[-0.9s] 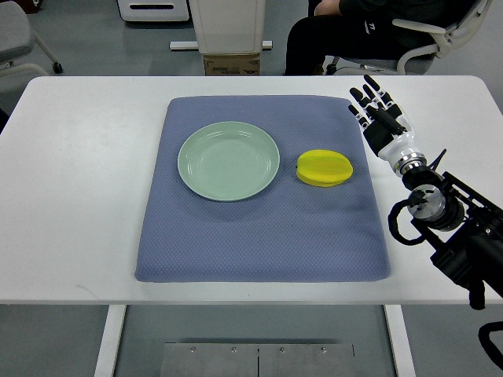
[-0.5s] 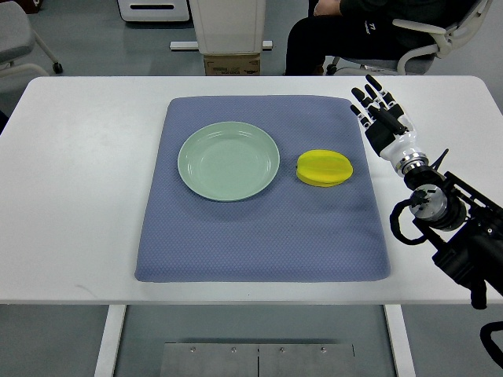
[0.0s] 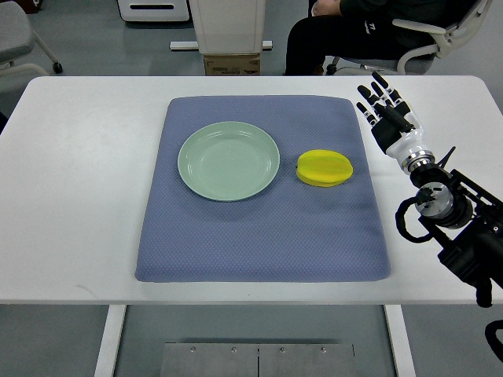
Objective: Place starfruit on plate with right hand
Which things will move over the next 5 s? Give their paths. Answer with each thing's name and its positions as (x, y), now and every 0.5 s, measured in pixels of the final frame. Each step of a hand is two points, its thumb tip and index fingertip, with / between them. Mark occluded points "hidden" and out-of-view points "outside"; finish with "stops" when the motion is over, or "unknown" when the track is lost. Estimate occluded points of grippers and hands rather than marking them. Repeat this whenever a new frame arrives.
right robot hand: (376, 106)/(373, 73) (377, 106)/(375, 73) (383, 106)/(382, 74) (392, 97)/(394, 67) (374, 91)/(369, 47) (355, 118)/(350, 69) (343, 156)/(328, 110) (331, 176)/(312, 134) (330, 183)/(312, 142) (330, 187)/(313, 147) (330, 188)/(314, 149)

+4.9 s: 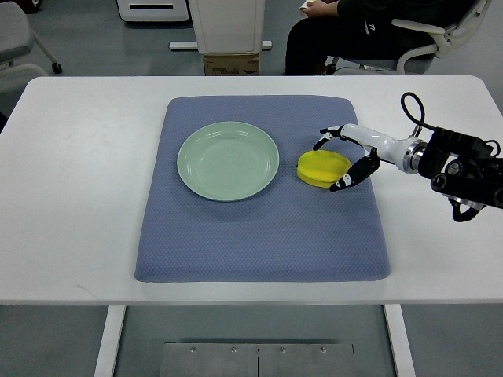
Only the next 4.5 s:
yellow starfruit: (325, 169) (327, 170) (324, 149) (328, 122) (342, 95) (281, 125) (241, 149) (237, 162) (242, 166) (244, 166)
right robot hand: (330, 188)/(314, 148) (331, 185)/(317, 151) (326, 161)/(317, 130) (327, 134)/(324, 104) (340, 106)/(339, 76) (281, 135)/(279, 105) (242, 158)/(237, 128) (234, 153)/(230, 117) (268, 117)/(269, 77) (352, 86)/(354, 53)

